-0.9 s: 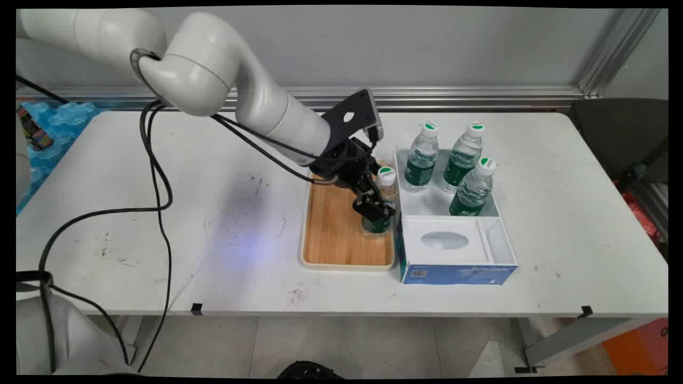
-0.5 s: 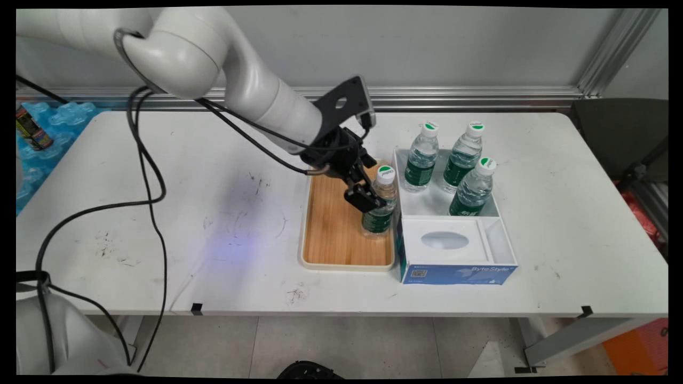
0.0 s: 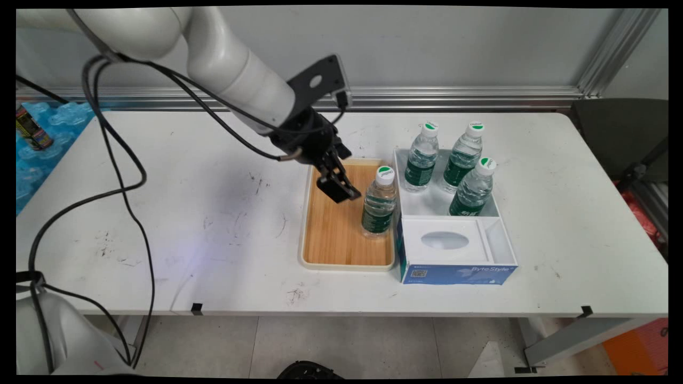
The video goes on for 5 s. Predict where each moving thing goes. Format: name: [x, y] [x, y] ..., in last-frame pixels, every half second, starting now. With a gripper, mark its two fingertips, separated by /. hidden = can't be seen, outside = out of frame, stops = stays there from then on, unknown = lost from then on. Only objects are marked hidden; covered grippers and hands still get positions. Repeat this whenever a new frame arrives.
water bottle with green label: [422, 158] [422, 158] [422, 158] [422, 158] [422, 158] [422, 158] [422, 158] [422, 158] [421, 158] [421, 153] [419, 137]
black robot gripper: [350, 198]/[347, 155] [340, 168]/[337, 127] [368, 125]/[360, 90] [408, 115]/[397, 83] [428, 123]/[417, 91] [433, 139]/[423, 107] [430, 153]/[423, 123] [430, 158]/[423, 132] [429, 160]/[425, 139] [430, 154]/[425, 134] [428, 138]/[423, 118]

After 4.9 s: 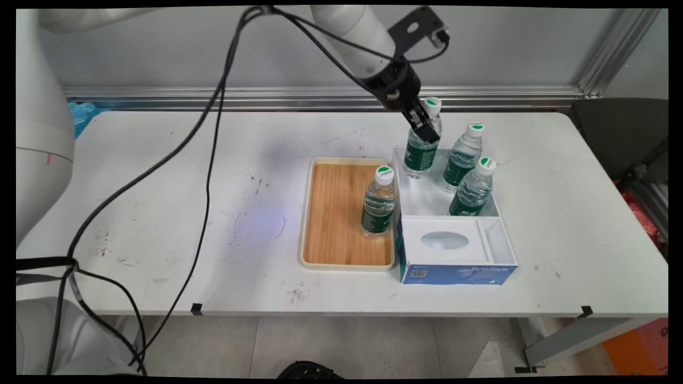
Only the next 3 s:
water bottle with green label: [423, 139] [393, 127] [369, 121] [363, 127] [366, 138] [370, 147] [374, 154]
black robot gripper: [432, 140]/[427, 119] [402, 128]/[398, 107] [377, 122]/[373, 100] [371, 129]/[367, 108] [373, 140]/[370, 119] [375, 149]/[372, 129] [378, 157]/[375, 137]

